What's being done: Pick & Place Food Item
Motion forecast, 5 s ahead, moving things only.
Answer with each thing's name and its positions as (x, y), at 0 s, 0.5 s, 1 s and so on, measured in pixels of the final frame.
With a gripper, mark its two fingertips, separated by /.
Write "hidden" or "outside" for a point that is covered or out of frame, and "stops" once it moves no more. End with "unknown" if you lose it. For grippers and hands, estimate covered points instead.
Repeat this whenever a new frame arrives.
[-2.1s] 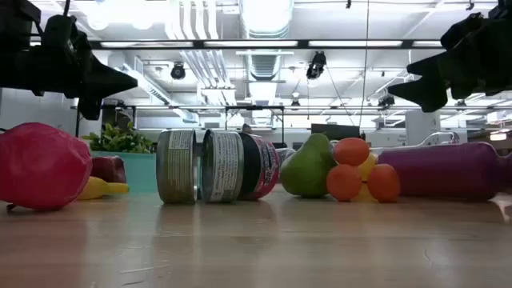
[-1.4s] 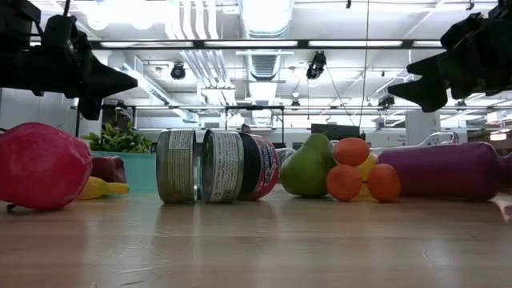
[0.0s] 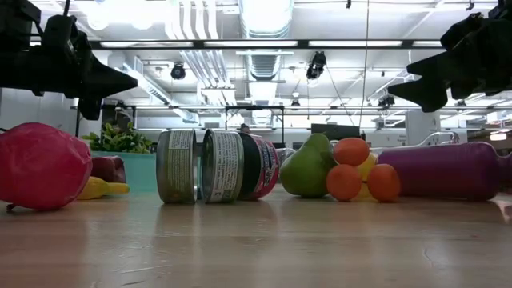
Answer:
robot's right gripper: (407, 70)/(388, 91) (407, 70)/(388, 91) (406, 63)/(389, 92) (409, 23)/(388, 59) (410, 17)/(389, 54) (409, 21)/(388, 64) (401, 27)/(386, 70) (386, 16)/(378, 56) (366, 9)/(363, 47) (364, 10)/(362, 48) (361, 15)/(362, 51)

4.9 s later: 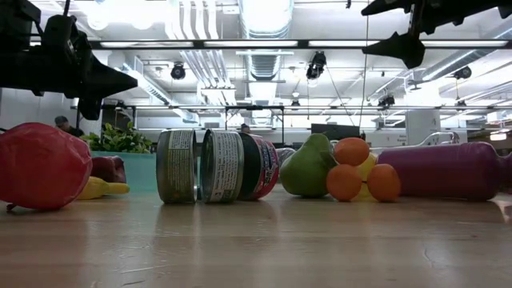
robot's right gripper: (361, 15)/(362, 51) (349, 25)/(353, 58) (320, 36)/(330, 64) (308, 48)/(324, 73) (302, 49)/(319, 71) (279, 47)/(293, 67) (243, 66)/(257, 81) (220, 109)/(237, 118) (216, 136)/(233, 142) (215, 132)/(232, 139) (214, 132)/(233, 140)

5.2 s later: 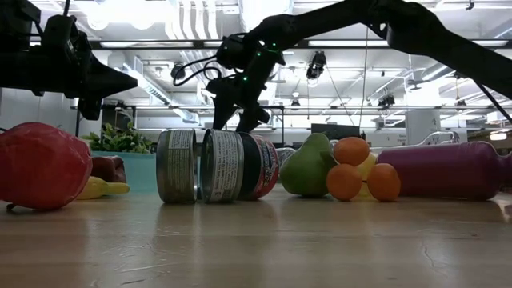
robot's right gripper: (214, 131)/(233, 140) (213, 130)/(231, 139) (216, 132)/(234, 141) (212, 129)/(230, 139) (208, 127)/(225, 137) (207, 132)/(226, 144) (211, 138)/(232, 144) (209, 149)/(231, 155) (211, 164)/(231, 164) (213, 167)/(232, 166) (219, 170)/(238, 168)

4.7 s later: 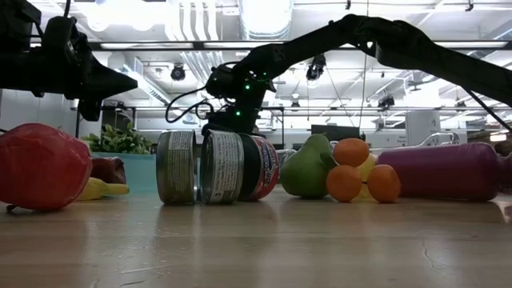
clear plastic bottle with black cap: (254, 166) (254, 166) (254, 166) (254, 166) (254, 166) (249, 153) (244, 126) (244, 90) (240, 70) (238, 62) (251, 89)
robot's right gripper: (215, 168)/(235, 167) (220, 171)/(238, 168) (224, 172)/(239, 169) (225, 172)/(239, 169) (226, 172)/(240, 169) (221, 154)/(236, 153) (212, 109)/(229, 110) (213, 60)/(229, 66) (209, 36)/(227, 47) (232, 25)/(248, 41) (245, 58)/(262, 67)

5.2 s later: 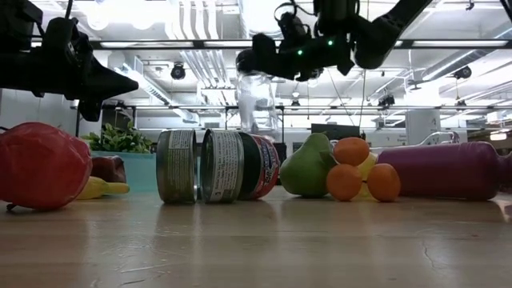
clear plastic bottle with black cap: (257, 99) (254, 114) (252, 133) (251, 139) stops
robot's right gripper: (243, 66)/(261, 71) (247, 79)/(266, 81) (242, 100)/(261, 99) (239, 109)/(258, 108) (236, 109)/(254, 107) (236, 110)/(254, 107) (232, 110)/(251, 106) (232, 111)/(251, 108) (232, 105)/(252, 104) (235, 112)/(253, 110) (236, 110)/(255, 109)

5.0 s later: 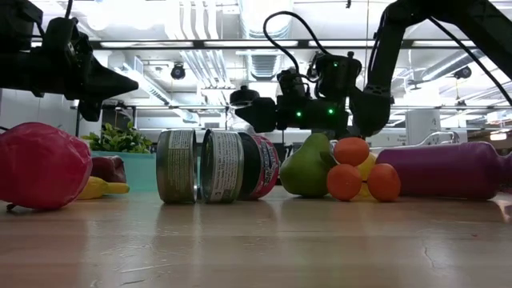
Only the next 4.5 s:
robot's right gripper: (236, 110)/(255, 109) (241, 105)/(261, 105) (243, 96)/(264, 98) (248, 71)/(269, 74) (255, 50)/(272, 60) (267, 21)/(282, 37) (242, 50)/(260, 64) (237, 61)/(256, 74) (237, 60)/(257, 74) (237, 79)/(258, 89)

